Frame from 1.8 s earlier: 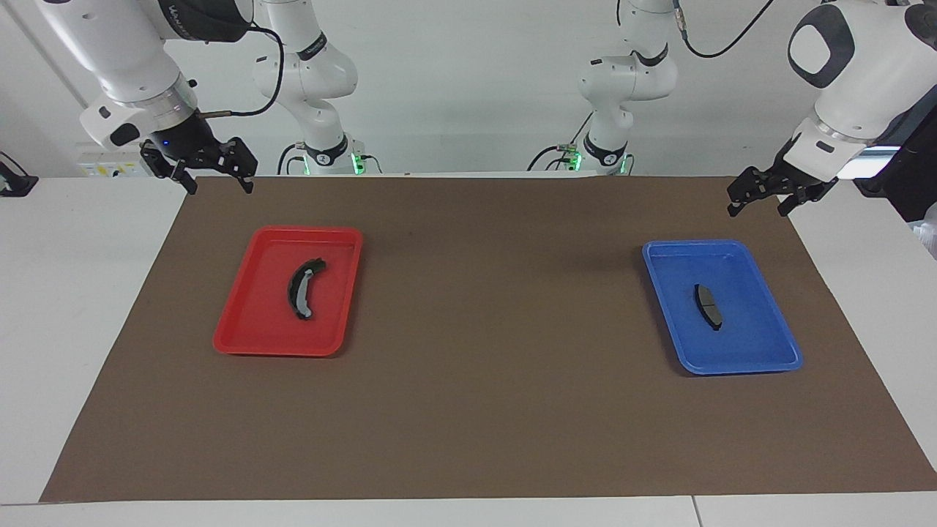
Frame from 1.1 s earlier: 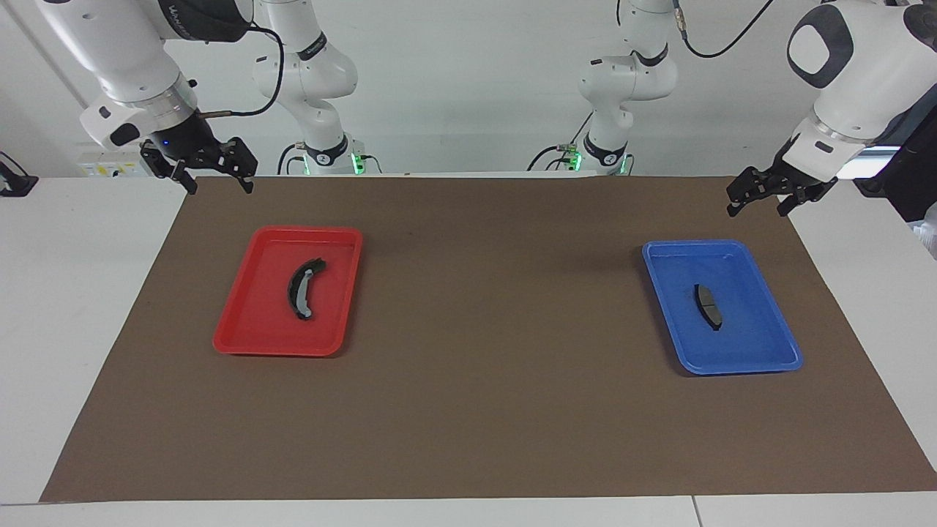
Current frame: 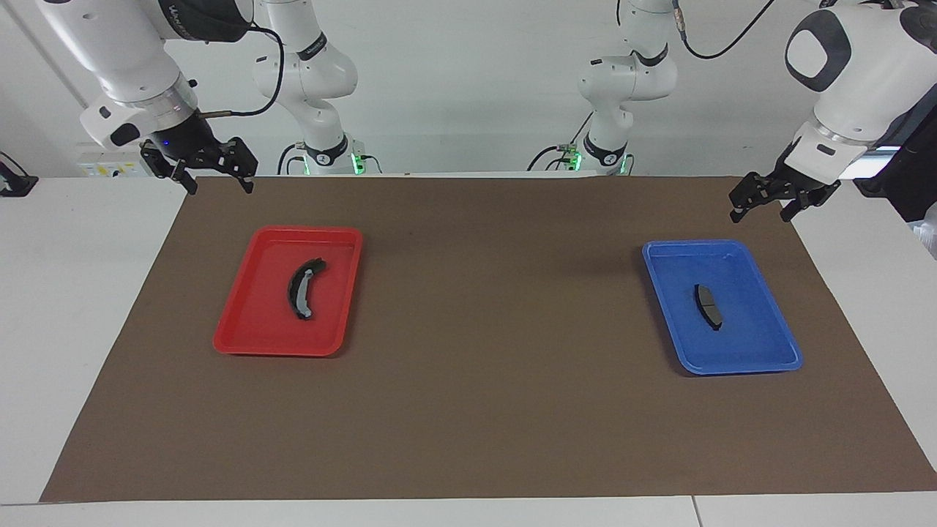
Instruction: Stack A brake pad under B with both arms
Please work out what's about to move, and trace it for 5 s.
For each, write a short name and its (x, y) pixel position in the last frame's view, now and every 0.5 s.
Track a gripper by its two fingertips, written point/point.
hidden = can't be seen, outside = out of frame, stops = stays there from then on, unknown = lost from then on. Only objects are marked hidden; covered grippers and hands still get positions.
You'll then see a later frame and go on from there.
small dark brake pad: (709, 306) (709, 306) (709, 306) (709, 306) (709, 306) (711, 302) (662, 295) (565, 292) (523, 297) stops
robot's left gripper: (739, 218)/(785, 216) (724, 249)/(766, 247) (709, 292)/(745, 291) (707, 305)/(741, 304) (700, 308)/(727, 306) (705, 303)/(721, 302) (660, 293)/(678, 292) (551, 291)/(568, 290) (512, 298)/(528, 297) (502, 301)/(533, 298) (566, 296)/(606, 292)

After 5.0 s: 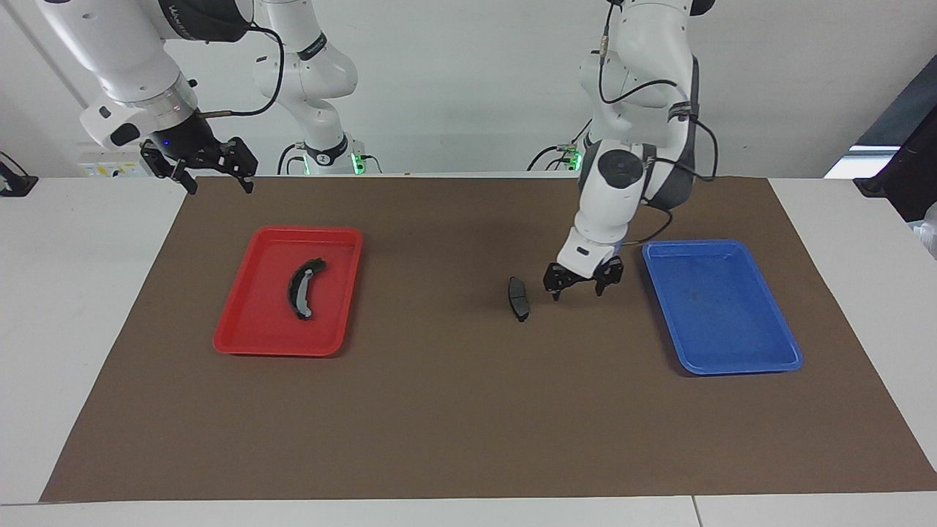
long curved brake shoe: (303, 288) (303, 288) (303, 288) (303, 288) (303, 288) (326, 285) (421, 271) (488, 278) (510, 286) (515, 289) (517, 291)
robot's left gripper: (557, 298)/(596, 293) (676, 264)/(719, 263) (732, 224)/(779, 222) (745, 218)/(791, 216) (748, 218)/(794, 215) stops
robot's right gripper: (195, 190)/(247, 189) (206, 189)/(258, 186) (261, 253)/(305, 249) (281, 282)/(318, 279) (283, 288)/(316, 286) (289, 288)/(307, 287) (394, 270)/(413, 267) (474, 290)/(491, 285) (489, 294)/(505, 289) (496, 297)/(512, 292) (502, 296)/(518, 291)

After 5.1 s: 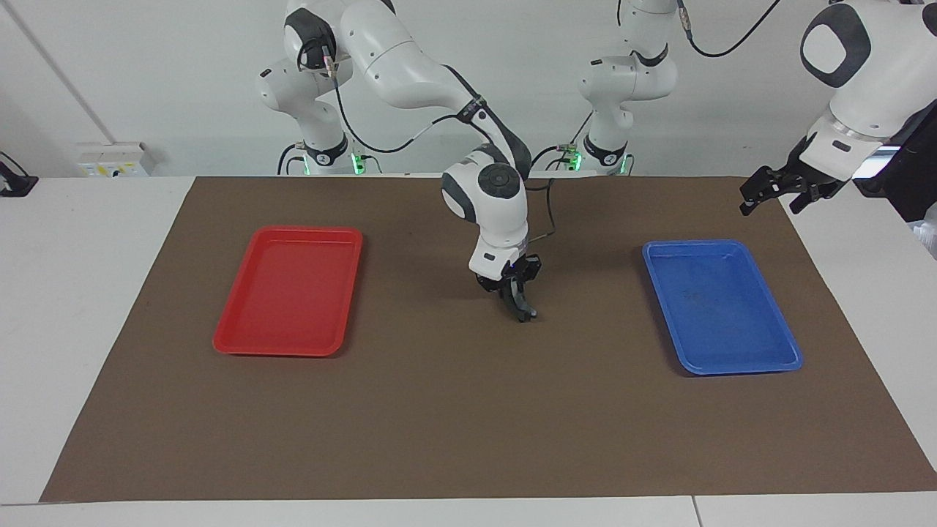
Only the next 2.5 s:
robot's right gripper: (501, 296)/(519, 291) (489, 291)/(526, 281) (354, 273)/(402, 273) (223, 215)/(273, 216) (181, 200)/(230, 204) (180, 190)/(232, 194)

